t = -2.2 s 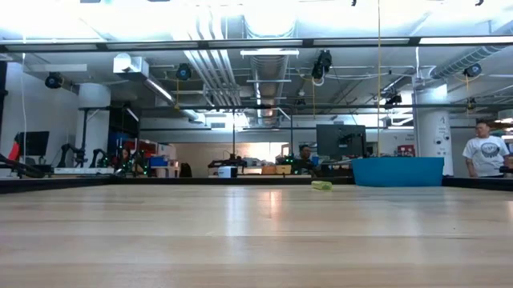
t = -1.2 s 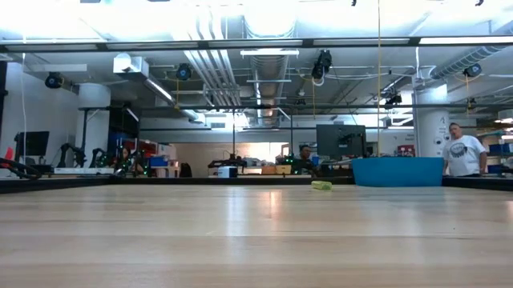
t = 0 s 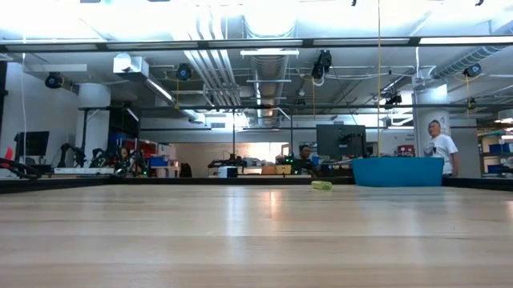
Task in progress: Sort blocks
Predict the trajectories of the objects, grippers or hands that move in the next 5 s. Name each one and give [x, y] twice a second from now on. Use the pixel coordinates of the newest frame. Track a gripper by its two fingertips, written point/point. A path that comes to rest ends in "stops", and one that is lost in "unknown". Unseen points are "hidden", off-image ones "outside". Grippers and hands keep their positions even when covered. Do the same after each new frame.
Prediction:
right gripper: outside outside outside outside outside outside outside outside [300, 132]/[318, 133] [304, 157]/[325, 156] [310, 173]/[334, 173]

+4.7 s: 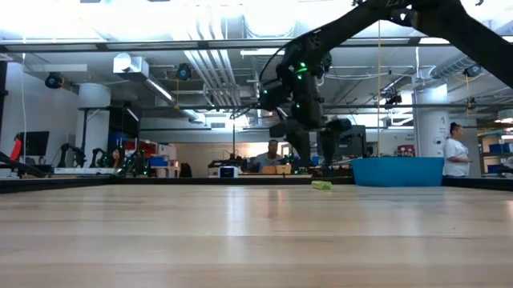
right gripper: [306, 166]/[328, 166] [313, 178]/[337, 178] [309, 182]/[333, 182] [309, 189]/[333, 188] [310, 189]/[329, 187] outside outside outside outside outside outside

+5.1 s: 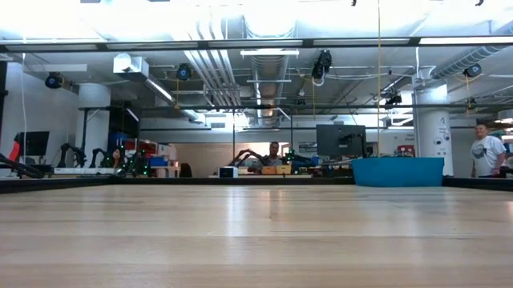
right gripper: outside outside outside [357, 66]/[367, 69] [321, 65]/[328, 67] [285, 63]/[289, 66] outside outside outside outside outside

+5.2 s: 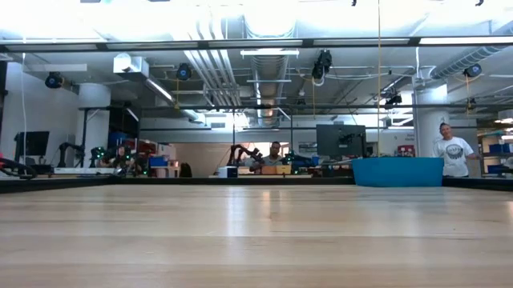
left gripper: outside outside outside outside outside [145, 13]/[157, 26] outside outside outside [100, 0]/[118, 5] [95, 0]/[115, 1]
right gripper: outside outside outside outside outside outside [415, 19]/[419, 15] [411, 30]/[415, 25] [401, 51]/[406, 47] [396, 62]/[399, 59] [396, 62]/[399, 59]

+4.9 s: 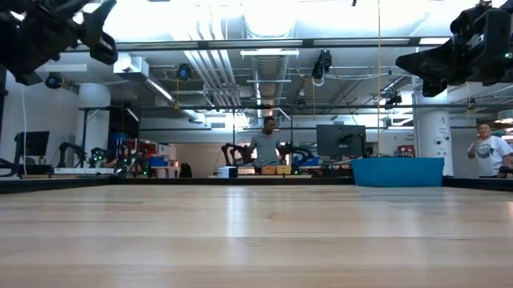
left gripper: [95, 0]/[115, 1] outside outside [134, 60]/[133, 66] [135, 65]/[133, 67] [135, 70]/[133, 69] [136, 76]/[133, 71] stops

